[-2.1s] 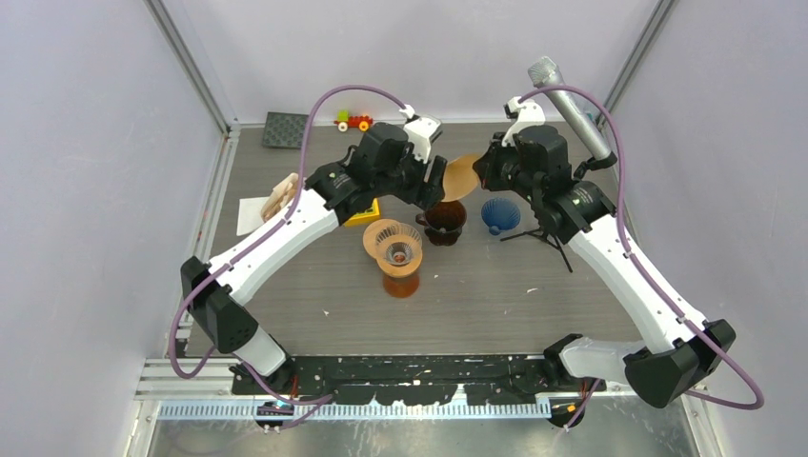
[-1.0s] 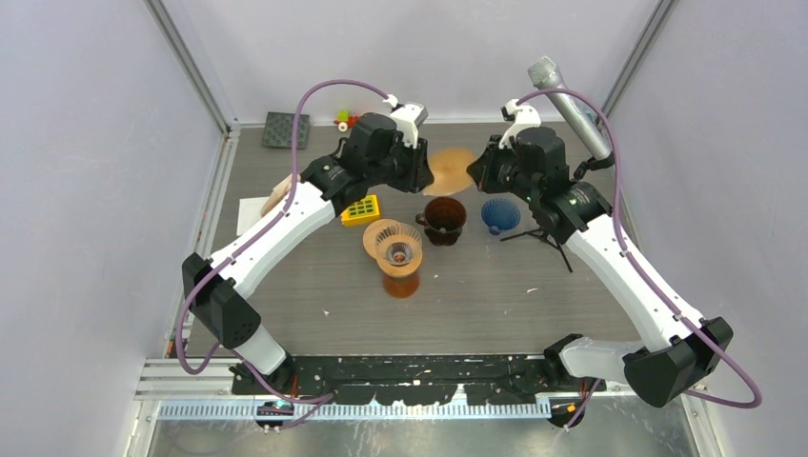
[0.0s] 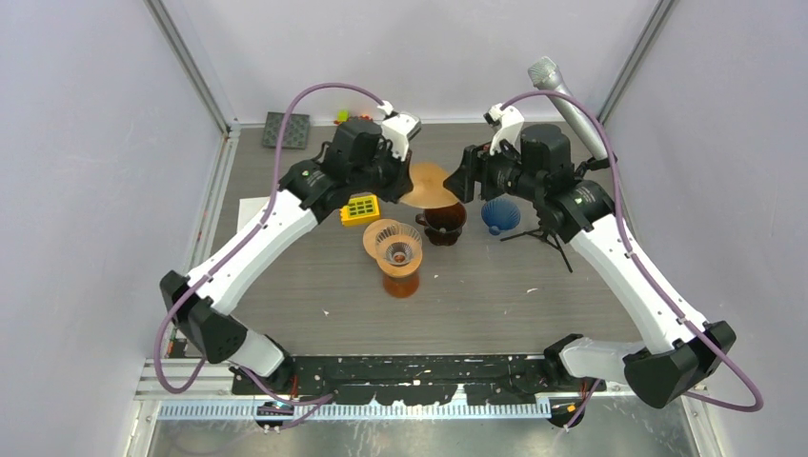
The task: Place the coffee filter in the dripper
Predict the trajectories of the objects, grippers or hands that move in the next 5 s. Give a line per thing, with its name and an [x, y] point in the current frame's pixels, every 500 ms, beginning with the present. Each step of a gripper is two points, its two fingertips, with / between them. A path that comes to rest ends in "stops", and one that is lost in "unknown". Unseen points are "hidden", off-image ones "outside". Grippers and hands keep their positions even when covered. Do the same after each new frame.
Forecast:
brown paper coffee filter: [428, 186] [398, 232] [396, 229] [394, 225] [395, 232] [397, 234] stops
robot's left gripper: [411, 185]/[412, 186] [384, 226]/[385, 227] [371, 235]/[372, 236] [377, 236]/[378, 236] [378, 238]/[382, 238] [373, 237]/[381, 239] [371, 239]/[383, 245] [368, 237]/[383, 244] [372, 236]/[388, 243] [372, 242]/[388, 249] [373, 243]/[389, 250]
robot's right gripper: [445, 183]/[468, 174] [441, 204]/[456, 184] [429, 220]/[443, 202] [415, 230]/[430, 214] [410, 233]/[425, 220] [411, 235]/[426, 223] [410, 234]/[423, 221] [410, 237]/[426, 224] [407, 242]/[424, 230] stops

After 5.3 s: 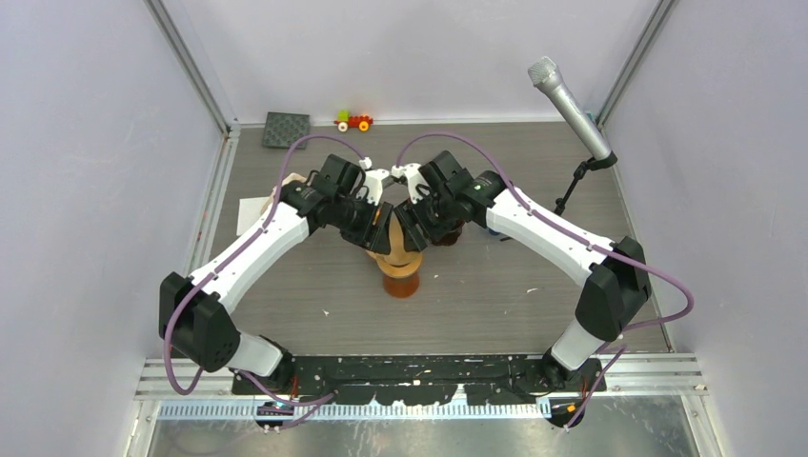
robot's left gripper: [374, 243]/[389, 250] [374, 243]/[390, 250] [370, 240]/[389, 249] [370, 238]/[390, 248] [370, 236]/[391, 246] [367, 227]/[388, 238] [367, 221]/[388, 232] [371, 216]/[392, 228] [350, 189]/[382, 205] [325, 180]/[362, 191] [323, 180]/[360, 190]
robot's right gripper: [407, 249]/[424, 236] [406, 248]/[423, 235] [408, 243]/[426, 230] [406, 244]/[424, 232] [404, 240]/[422, 227] [405, 239]/[423, 226] [408, 236]/[425, 222] [414, 230]/[431, 216] [453, 190]/[475, 181] [449, 201]/[467, 192] [454, 204]/[468, 197]

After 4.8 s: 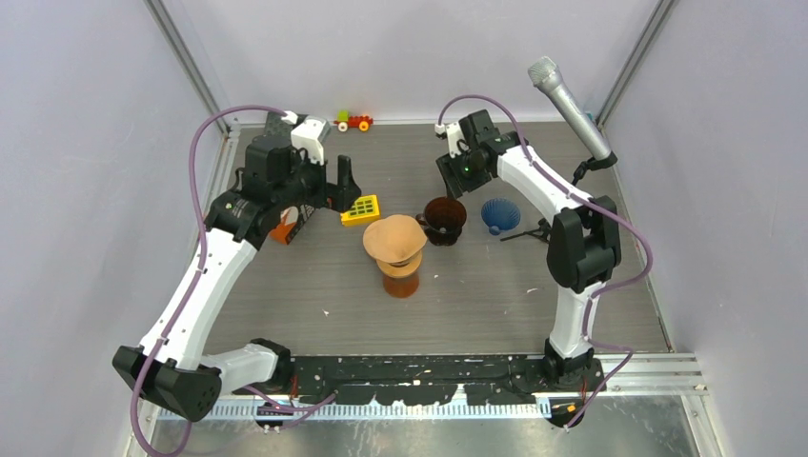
dark brown glass cup: [443, 221] [443, 221] [448, 232] [458, 254] [462, 260] stops
wooden ring: [383, 239] [383, 239] [383, 239] [383, 239] [383, 239] [383, 239] [382, 240] [379, 242] [364, 229] [349, 199] [356, 183]
robot's left gripper: [323, 179]/[360, 190] [322, 182]/[359, 193] [317, 192]/[353, 206] [333, 217]/[363, 229] [348, 236]/[375, 245] [359, 231]/[383, 238] [362, 235]/[384, 244] [367, 236]/[380, 241] [348, 225]/[362, 229] [322, 190]/[339, 196] [334, 162]/[352, 170]
robot's right gripper: [451, 197]/[467, 188] [456, 207]/[463, 204] [462, 218]/[464, 217] [476, 245]/[477, 244] [478, 254]/[483, 251] [478, 254]/[485, 251] [478, 255]/[486, 251] [478, 257]/[486, 253] [474, 247]/[487, 240] [458, 212]/[476, 199] [419, 203]/[438, 182]

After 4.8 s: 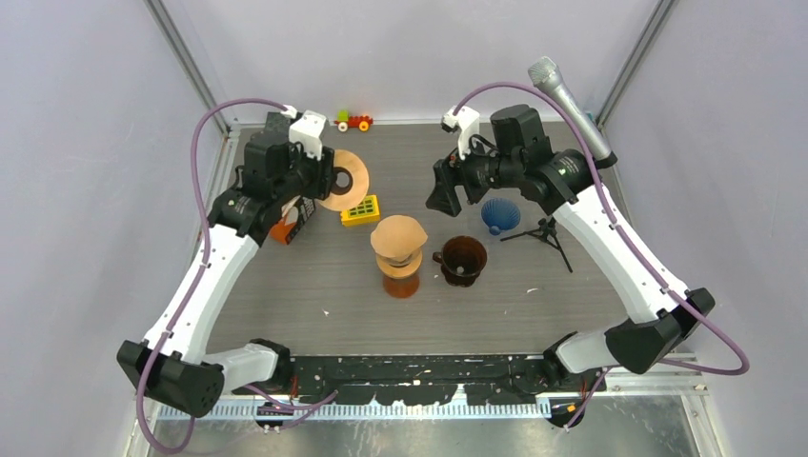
wooden ring: [341, 179] [382, 190] [410, 201] [431, 215] [457, 230] [459, 238] [467, 232] [465, 236] [464, 240] [462, 244] [464, 247]
robot's left gripper: [318, 169]/[336, 175] [367, 171]/[383, 182] [390, 178]/[404, 190] [412, 189]/[427, 216] [428, 187]/[440, 208] [430, 182]/[445, 199] [430, 183]/[444, 200] [429, 185]/[444, 202] stops
robot's right gripper: [429, 203]/[449, 181] [412, 207]/[426, 189] [417, 199]/[419, 197] [440, 219]/[442, 216] [472, 234]/[474, 231] [469, 241]/[471, 240] [476, 233]/[478, 234] [469, 233]/[471, 234] [471, 241]/[472, 242] [471, 246]/[473, 247] [473, 248]/[477, 251]

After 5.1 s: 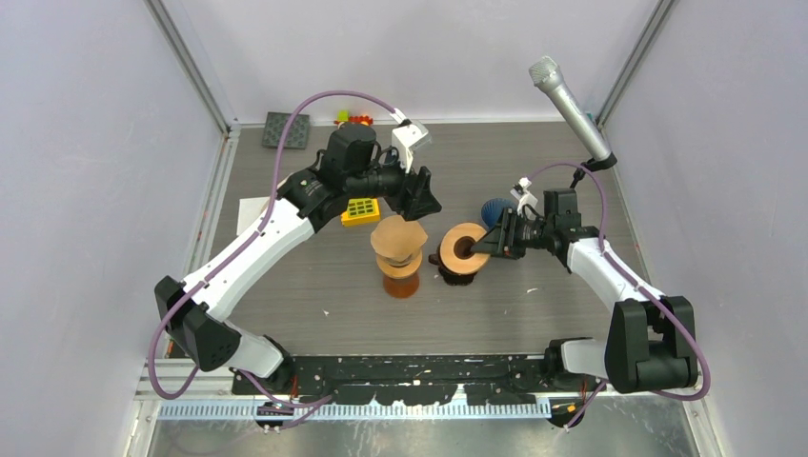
robot's left gripper: [427, 188]/[442, 206] [427, 189]/[442, 207] [427, 189]/[442, 207] [428, 191]/[443, 210] [426, 189]/[441, 209] [406, 176]/[424, 197] [392, 170]/[413, 191] stops
robot's right gripper: [473, 249]/[479, 252] [474, 250]/[485, 255] [473, 254]/[489, 258] [475, 253]/[497, 254] [484, 251]/[508, 243] [475, 241]/[501, 218] [478, 244]/[501, 219] [476, 246]/[496, 224] [476, 248]/[492, 230] [478, 246]/[489, 233] [478, 238]/[489, 226]

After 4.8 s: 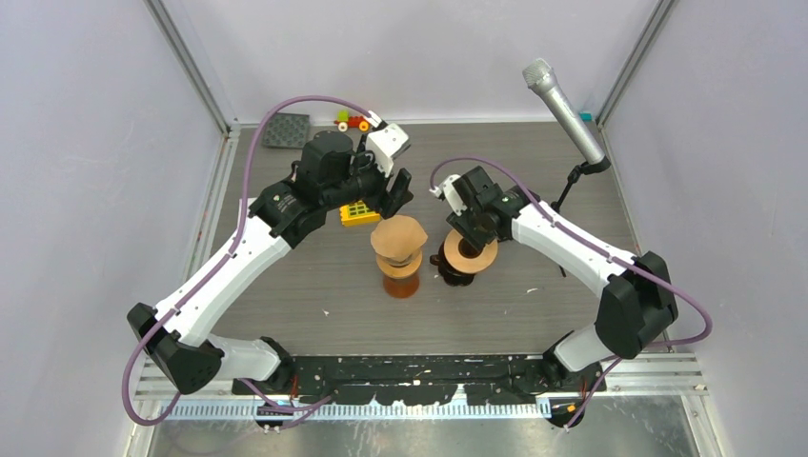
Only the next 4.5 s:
robot's left gripper: [393, 173]/[413, 194] [393, 173]/[413, 194] [393, 174]/[413, 196] [393, 174]/[413, 197] [393, 175]/[413, 198] [392, 174]/[412, 197] [393, 174]/[413, 198] [393, 174]/[413, 198] [392, 174]/[413, 197] [365, 159]/[391, 176]
robot's right gripper: [477, 241]/[488, 229] [472, 239]/[484, 228] [469, 247]/[481, 236] [468, 248]/[482, 235] [470, 243]/[488, 228] [490, 225]/[507, 210] [495, 234]/[508, 218] [495, 236]/[502, 226] [496, 222]/[497, 221] [494, 206]/[495, 205]

